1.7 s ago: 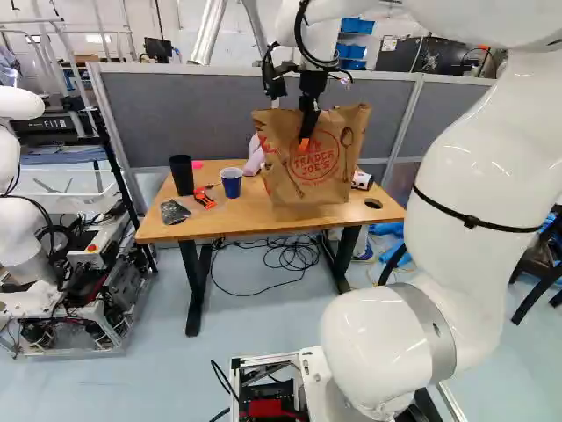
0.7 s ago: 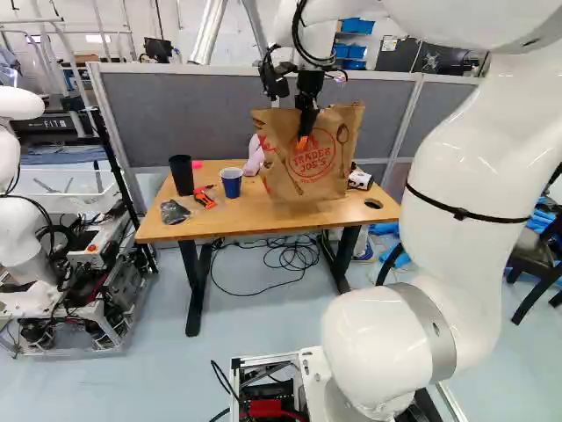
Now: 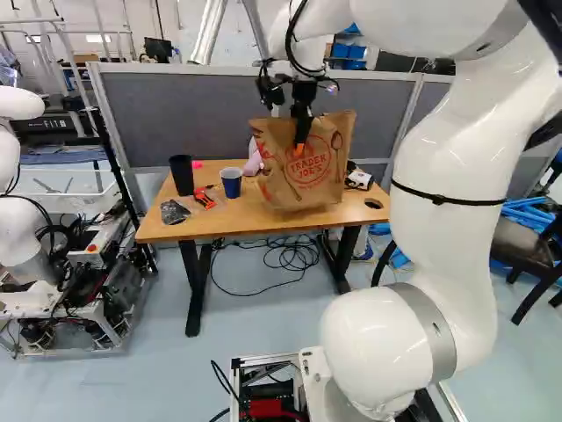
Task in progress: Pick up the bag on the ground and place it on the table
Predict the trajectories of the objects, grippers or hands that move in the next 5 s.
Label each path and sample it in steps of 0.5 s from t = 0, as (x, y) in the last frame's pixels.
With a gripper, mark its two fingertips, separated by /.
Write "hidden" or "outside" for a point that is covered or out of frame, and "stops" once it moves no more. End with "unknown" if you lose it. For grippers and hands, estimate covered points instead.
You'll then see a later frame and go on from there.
brown Trader Joe's paper bag: (302, 161) (300, 167) (299, 172) (297, 172) (296, 172) (296, 172) (296, 172) (296, 172) (296, 172) (295, 170) (294, 166)
robot's right gripper: (295, 156)/(295, 156) (293, 165)/(293, 164) (293, 167)/(293, 167) (298, 170)/(289, 161) (302, 166)/(287, 150) (303, 157)/(287, 140) (304, 147)/(288, 129) (305, 140)/(289, 121) stops

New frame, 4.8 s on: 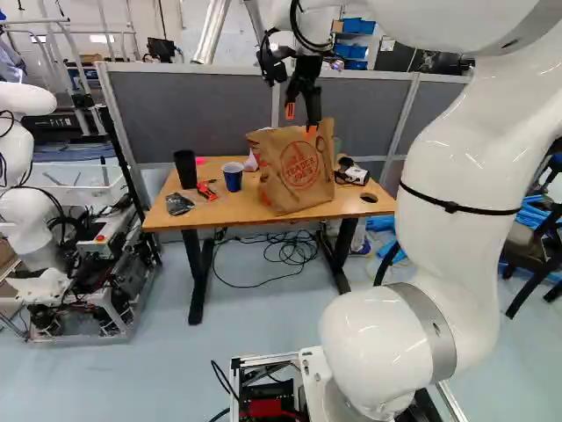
robot's right gripper: (305, 140)/(289, 121) (305, 140)/(289, 121) (304, 142)/(290, 122) (301, 147)/(291, 125) (297, 155)/(295, 130) (293, 164)/(299, 137) (289, 173)/(306, 147) (287, 180)/(314, 158) (287, 184)/(320, 170) (289, 187)/(325, 179) (291, 190)/(328, 186)

